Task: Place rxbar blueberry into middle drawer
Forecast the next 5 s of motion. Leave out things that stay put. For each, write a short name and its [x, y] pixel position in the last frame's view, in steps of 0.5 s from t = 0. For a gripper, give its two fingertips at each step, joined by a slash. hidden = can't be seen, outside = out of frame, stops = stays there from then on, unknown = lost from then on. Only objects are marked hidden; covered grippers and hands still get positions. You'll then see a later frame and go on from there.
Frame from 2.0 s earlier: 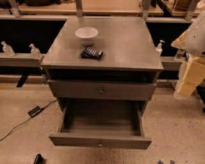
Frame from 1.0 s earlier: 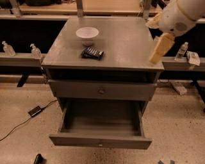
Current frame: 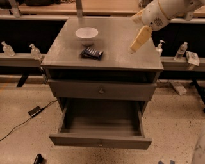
robot gripper with yellow fingers: [130, 52]/[131, 18] [118, 57]/[120, 29] [102, 60]/[107, 37] [93, 59]/[97, 42] [88, 56]/[91, 44] [86, 53]/[89, 45] stops

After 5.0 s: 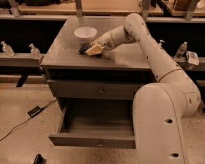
dark blue rxbar snack bar: [90, 51] [90, 51] [90, 51] [91, 51] [91, 52] [91, 55] [91, 54] [92, 51] [96, 58] [97, 67] [96, 71]
robot gripper with yellow fingers: [86, 53]/[89, 45] [86, 53]/[89, 45] [86, 53]/[89, 45] [87, 53]/[90, 45] [88, 55]/[90, 46] [87, 56]/[90, 49] [87, 56]/[89, 48] [88, 53]/[91, 45] [92, 60]/[95, 51] [94, 69]/[97, 59] [94, 74]/[96, 64]

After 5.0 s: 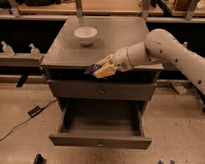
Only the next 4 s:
dark blue rxbar snack bar: [96, 71] [101, 85] [110, 108] [117, 112] [118, 112] [116, 115] [113, 117] [112, 119] [111, 125]
robot gripper with yellow fingers: [94, 74]/[96, 64] [97, 87]/[100, 77] [106, 111]/[109, 100] [112, 114]/[116, 104] [113, 115]/[116, 105] [113, 118]/[115, 108] [111, 120]/[113, 111] [110, 121]/[112, 111] [108, 122]/[111, 109]

